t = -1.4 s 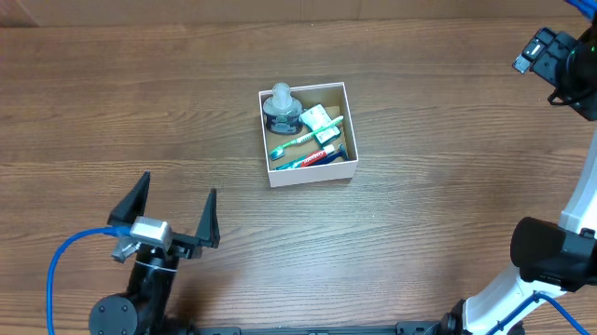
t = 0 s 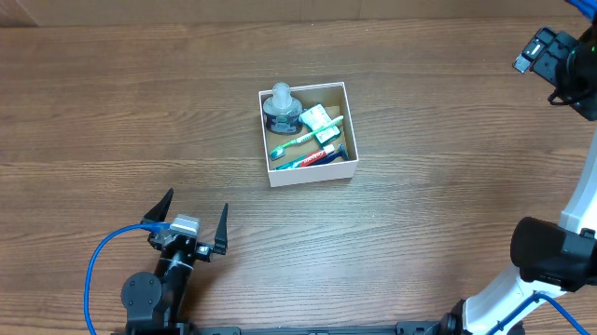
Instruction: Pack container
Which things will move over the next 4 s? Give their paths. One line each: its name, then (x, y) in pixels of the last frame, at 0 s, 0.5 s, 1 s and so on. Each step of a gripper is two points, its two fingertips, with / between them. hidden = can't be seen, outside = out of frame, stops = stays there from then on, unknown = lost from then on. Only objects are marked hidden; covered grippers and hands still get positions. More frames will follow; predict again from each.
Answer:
right gripper: outside outside outside (486, 162)/(540, 158) (455, 174)/(505, 173) (431, 183)/(478, 185) stops

